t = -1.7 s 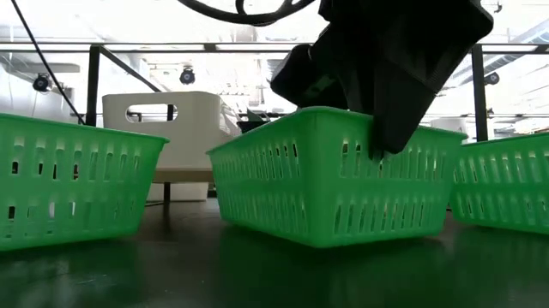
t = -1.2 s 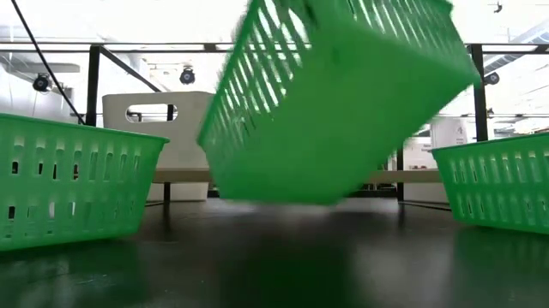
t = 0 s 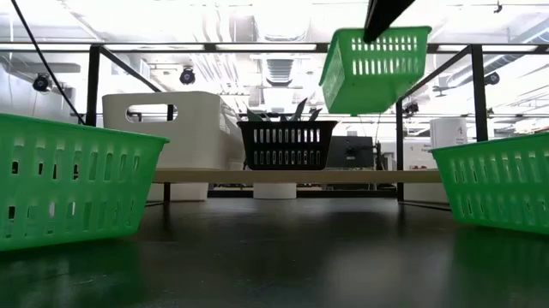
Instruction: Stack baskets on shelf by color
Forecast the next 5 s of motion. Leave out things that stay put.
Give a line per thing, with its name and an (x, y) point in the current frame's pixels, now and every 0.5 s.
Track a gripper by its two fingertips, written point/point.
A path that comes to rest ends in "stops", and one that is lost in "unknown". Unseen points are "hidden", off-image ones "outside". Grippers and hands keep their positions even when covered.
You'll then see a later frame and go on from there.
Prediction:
green slotted plastic basket: (374, 70) (377, 91) (380, 112) (383, 133) (383, 133) (384, 133) (385, 135) (387, 142) stops
right gripper: (369, 41)/(365, 42) (372, 66)/(368, 66) (375, 91)/(371, 90) (377, 115)/(373, 114) (378, 116)/(374, 114) (379, 116)/(374, 114) (379, 116)/(375, 115) (380, 116)/(373, 114) (377, 112)/(370, 110) (371, 105)/(365, 102) (369, 103)/(364, 100)

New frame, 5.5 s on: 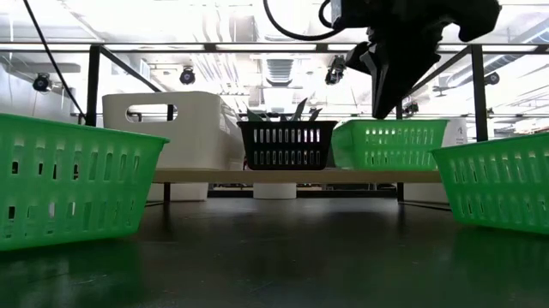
right gripper: (380, 119)/(375, 117) (379, 114)/(374, 112) (381, 81)/(377, 79) (389, 6)/(385, 4) outside outside outside outside outside outside outside

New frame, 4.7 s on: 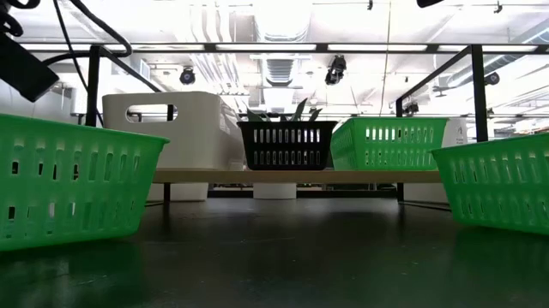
black slotted plastic basket: (41, 181) (41, 181) (41, 181) (47, 137) (82, 53) (146, 14) hidden (279, 1) hidden hidden (286, 2)

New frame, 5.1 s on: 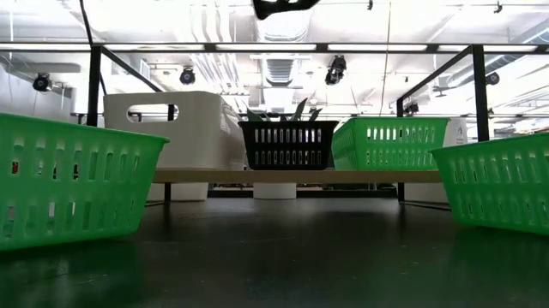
black slotted plastic basket: (285, 2) (280, 0) hidden hidden hidden hidden hidden hidden hidden (290, 14) (249, 37)

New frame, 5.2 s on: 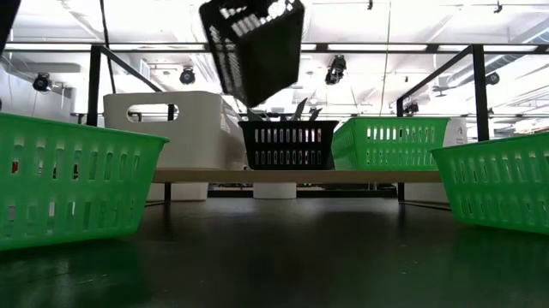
black slotted plastic basket: (253, 47) (276, 58) (285, 78) (286, 86) (283, 93) (280, 99) (284, 116) (287, 133) stops
left gripper: (262, 17)/(260, 15) (285, 42)/(282, 40) (294, 71)/(290, 68) (294, 82)/(290, 80) (290, 90)/(287, 87) (286, 98)/(283, 94) (285, 86)/(282, 84) (285, 75)/(281, 75) outside outside outside

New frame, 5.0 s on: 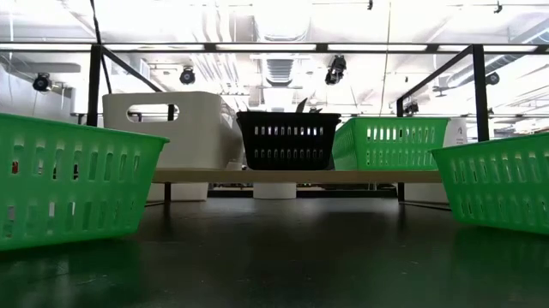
green slotted plastic basket: (506, 182) (506, 182) (506, 182) (505, 182) (502, 182) (510, 149) (525, 98) hidden (328, 19) (343, 33) (371, 63)
right gripper: outside outside outside (543, 104)/(518, 84) (533, 163)/(515, 151) (527, 198)/(513, 192) outside outside outside outside (399, 54)/(395, 52)

